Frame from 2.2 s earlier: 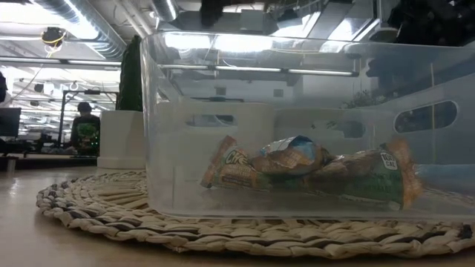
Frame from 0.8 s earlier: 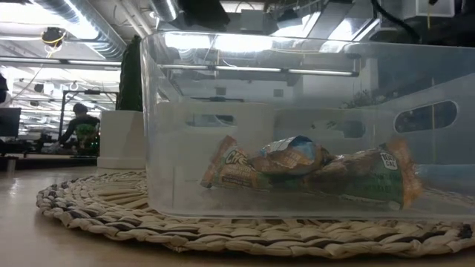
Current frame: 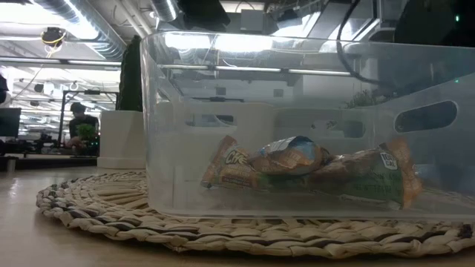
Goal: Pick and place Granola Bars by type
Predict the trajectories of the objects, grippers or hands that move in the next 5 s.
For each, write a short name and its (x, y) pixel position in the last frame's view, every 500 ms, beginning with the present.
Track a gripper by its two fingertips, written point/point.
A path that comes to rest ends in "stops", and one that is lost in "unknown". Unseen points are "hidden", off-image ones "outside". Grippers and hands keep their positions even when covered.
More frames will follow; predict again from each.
robot's left gripper: (226, 34)/(229, 26) (226, 33)/(229, 24) (224, 32)/(227, 25) (219, 30)/(224, 24) outside outside outside outside outside outside (187, 0)/outside
robot's right gripper: (440, 197)/(471, 195) (448, 188)/(450, 188) (377, 37)/(378, 39) outside outside (226, 43)/(227, 45) (217, 91)/(218, 93) (219, 81)/(225, 97) (305, 79)/(312, 86) (367, 36)/(373, 43) (366, 96)/(369, 97)

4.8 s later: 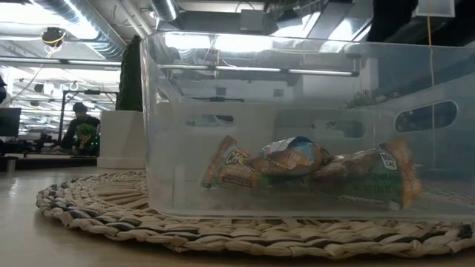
robot's left gripper: outside (189, 4)/outside (197, 16)/(204, 12) stops
robot's right gripper: (366, 50)/(369, 54) (368, 136)/(373, 136) (373, 171)/(380, 169) (374, 183)/(378, 181) (371, 141)/(373, 141) (352, 77)/(353, 77) (347, 140)/(357, 143) (348, 178)/(359, 175) (352, 180)/(353, 180) (360, 150)/(361, 150) (328, 19)/(328, 21)

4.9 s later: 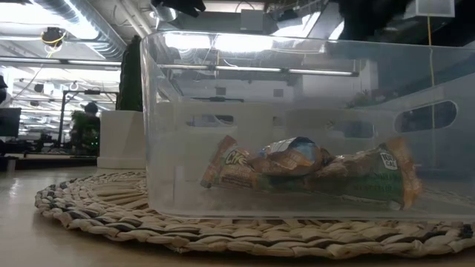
blue granola bar: hidden hidden (312, 59) (320, 80) (328, 100) hidden hidden hidden hidden hidden hidden
robot's right gripper: (329, 57)/(329, 58) outside outside (294, 100)/(295, 101) (291, 95)/(293, 99) (291, 85)/(298, 98) (307, 83)/(314, 83) (315, 105)/(320, 104) (328, 139)/(326, 135) (331, 165)/(327, 160) (333, 179)/(331, 176)

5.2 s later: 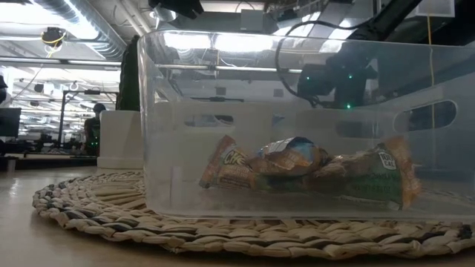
orange Chewy granola bar: hidden hidden hidden hidden hidden hidden (347, 10) (339, 17) (298, 78) (258, 139) (241, 163)
robot's left gripper: (196, 18)/(203, 14) (196, 18)/(203, 14) (196, 19)/(202, 15) (196, 20)/(202, 15) (193, 23)/(198, 19) (192, 24)/(197, 20) (192, 24)/(197, 20) (183, 34)/(189, 30) (189, 47)/(194, 42) (192, 38)/(195, 31) (193, 34)/(193, 28)
robot's right gripper: (329, 173)/(329, 172) (320, 140)/(321, 139) (308, 35)/(308, 37) outside outside outside (339, 17)/(333, 24) (330, 4)/(322, 16) outside/(306, 24) outside outside

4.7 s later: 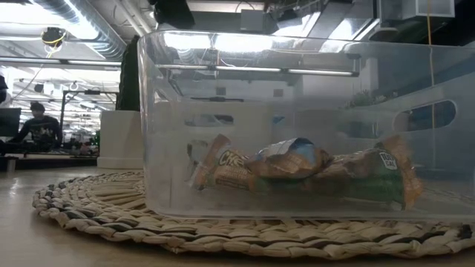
robot's left gripper: (193, 35)/(194, 28) (194, 34)/(192, 27) (194, 32)/(192, 24) (194, 32)/(193, 24) (194, 32)/(193, 23) outside outside outside outside outside outside

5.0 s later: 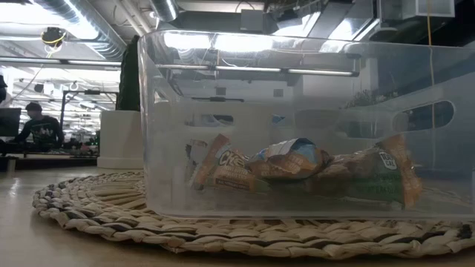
robot's left gripper: outside outside outside (233, 51)/(233, 50) (234, 58)/(236, 46) (221, 6)/outside outside outside outside outside outside
robot's right gripper: outside (316, 14)/(321, 24) (337, 44)/(345, 57) (322, 47)/(331, 60) (321, 49)/(327, 61) (300, 65)/(313, 75) (285, 106)/(303, 113) (278, 130)/(300, 138) (278, 152)/(302, 158) (282, 167)/(302, 171) (282, 170)/(285, 171)

